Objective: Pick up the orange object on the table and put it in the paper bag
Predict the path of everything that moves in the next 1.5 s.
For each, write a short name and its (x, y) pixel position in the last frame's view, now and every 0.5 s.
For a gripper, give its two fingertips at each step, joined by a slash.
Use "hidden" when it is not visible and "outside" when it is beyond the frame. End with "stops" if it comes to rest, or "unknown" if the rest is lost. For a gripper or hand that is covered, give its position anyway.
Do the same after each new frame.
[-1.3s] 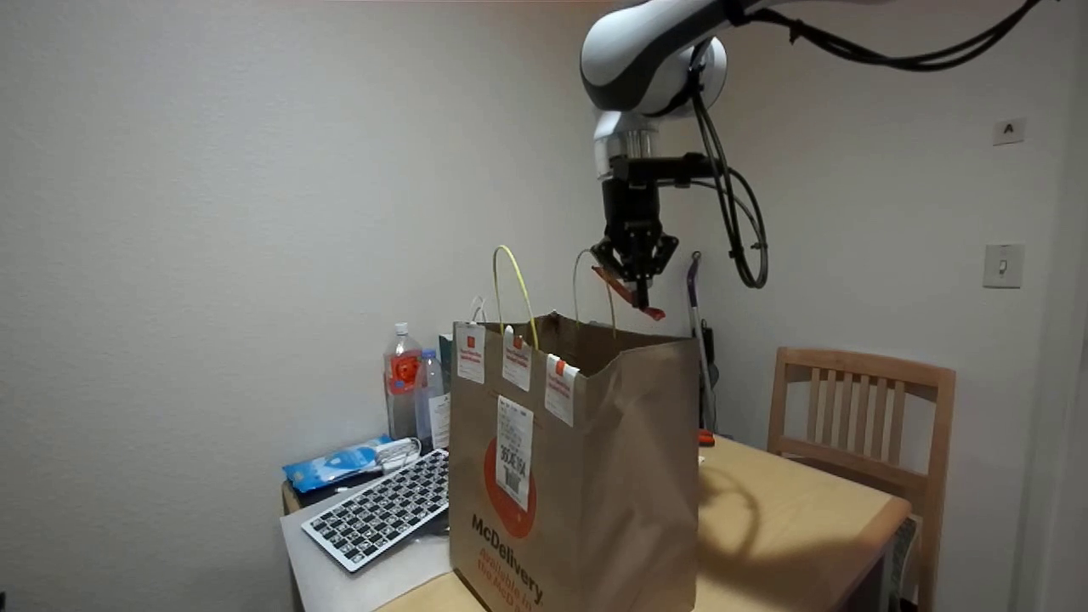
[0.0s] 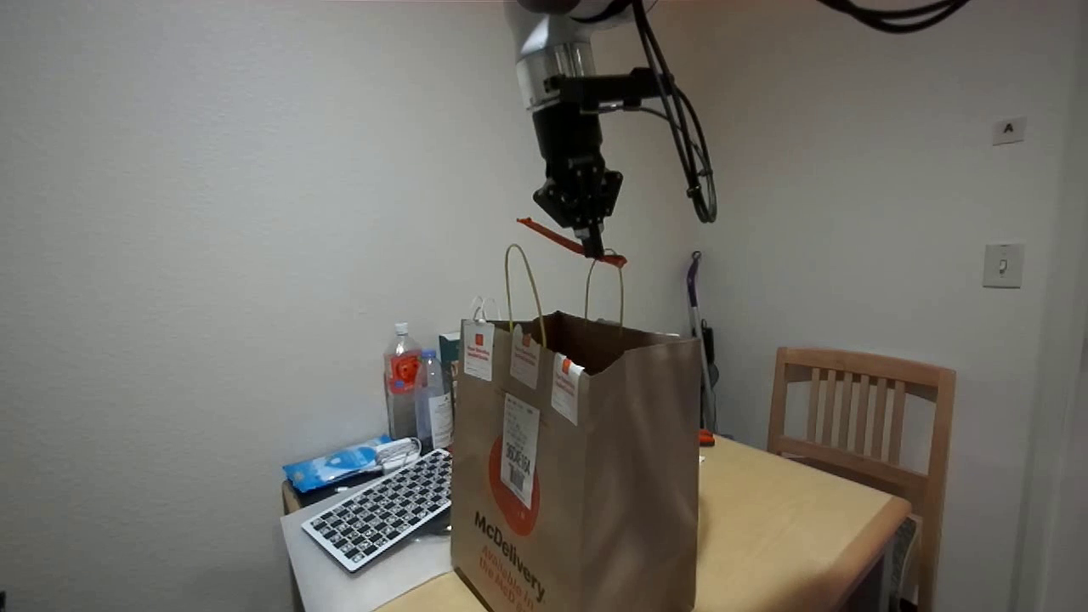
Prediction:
flat orange packet: (571, 243) (574, 272) (575, 300) (568, 320)
gripper: (596, 254)/(596, 255) (606, 298)/(606, 298) (599, 305)/(598, 305) (594, 324)/(594, 324)

